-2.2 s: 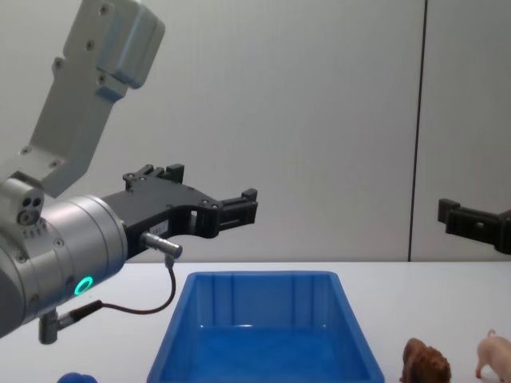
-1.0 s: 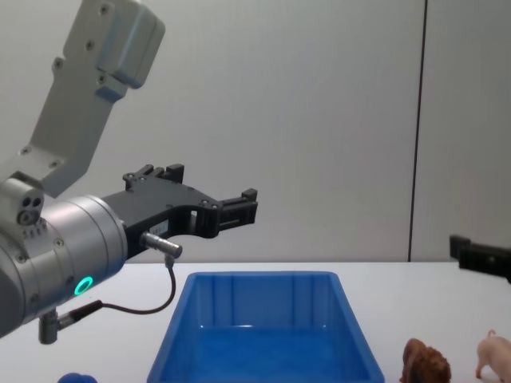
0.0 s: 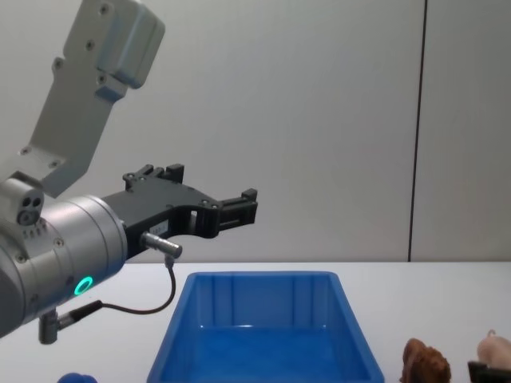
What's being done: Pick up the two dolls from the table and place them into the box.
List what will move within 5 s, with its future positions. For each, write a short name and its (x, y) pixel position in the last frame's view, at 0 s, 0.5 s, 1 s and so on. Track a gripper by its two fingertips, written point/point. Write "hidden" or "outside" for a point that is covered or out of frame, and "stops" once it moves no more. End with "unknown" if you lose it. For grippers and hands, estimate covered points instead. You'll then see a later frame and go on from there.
pink toy pig: (499, 357) (496, 357) (466, 306) (436, 254) (363, 229) (262, 320) (241, 344) stops
brown toy lion: (426, 366) (426, 366) (426, 366) (426, 366) (426, 366) (426, 366) (426, 366) (426, 366) (426, 366) (427, 362) (429, 356)
right gripper: (473, 372)/(509, 353) (477, 381)/(509, 369) (451, 326)/(484, 313) (425, 269)/(458, 257) (355, 244)/(389, 232) (295, 239)/(340, 224) (310, 240)/(364, 223) (350, 276)/(407, 257) (376, 334)/(435, 312) (386, 367)/(445, 346) (391, 381)/(450, 368)

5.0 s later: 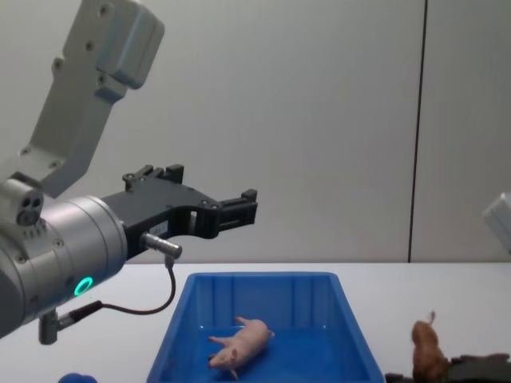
pink toy pig: (242, 344) (242, 344) (242, 344) (242, 344) (236, 342) (228, 338) stops
brown toy lion: (429, 356) (396, 315) (382, 233) (349, 193) (302, 275) (283, 376) stops
left gripper: (177, 170)/(251, 195) (177, 170)/(251, 195) (177, 170)/(251, 195) (177, 170)/(251, 195) (177, 170)/(251, 195) (177, 170)/(251, 195) (177, 170)/(251, 195) (134, 216)/(209, 243) (90, 262)/(166, 290) (53, 310)/(131, 339) (49, 360)/(118, 381)
right gripper: (391, 381)/(450, 368) (403, 321)/(436, 308) (389, 238)/(425, 225) (356, 199)/(391, 186) (308, 229)/(349, 213) (308, 253)/(362, 231) (360, 254)/(417, 230) (371, 254)/(427, 230) (382, 254)/(438, 230) (390, 255)/(446, 231) (390, 255)/(446, 231)

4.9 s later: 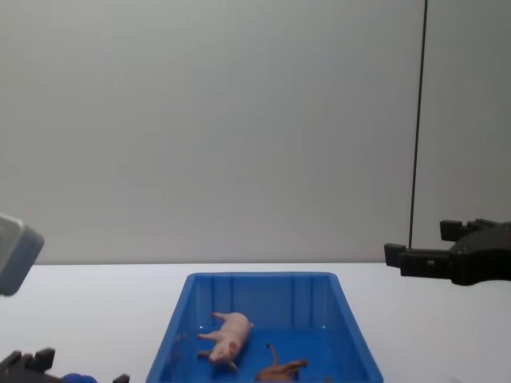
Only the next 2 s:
brown toy lion: (283, 376) (283, 376) (283, 376) (291, 375) (299, 375)
blue toy figure: (77, 381) (77, 381) (83, 354) (144, 359) (205, 363)
left gripper: (47, 355)/(123, 381) (56, 381)/(98, 381) (65, 348)/(110, 357) (137, 280)/(191, 295) (208, 213)/(272, 233)

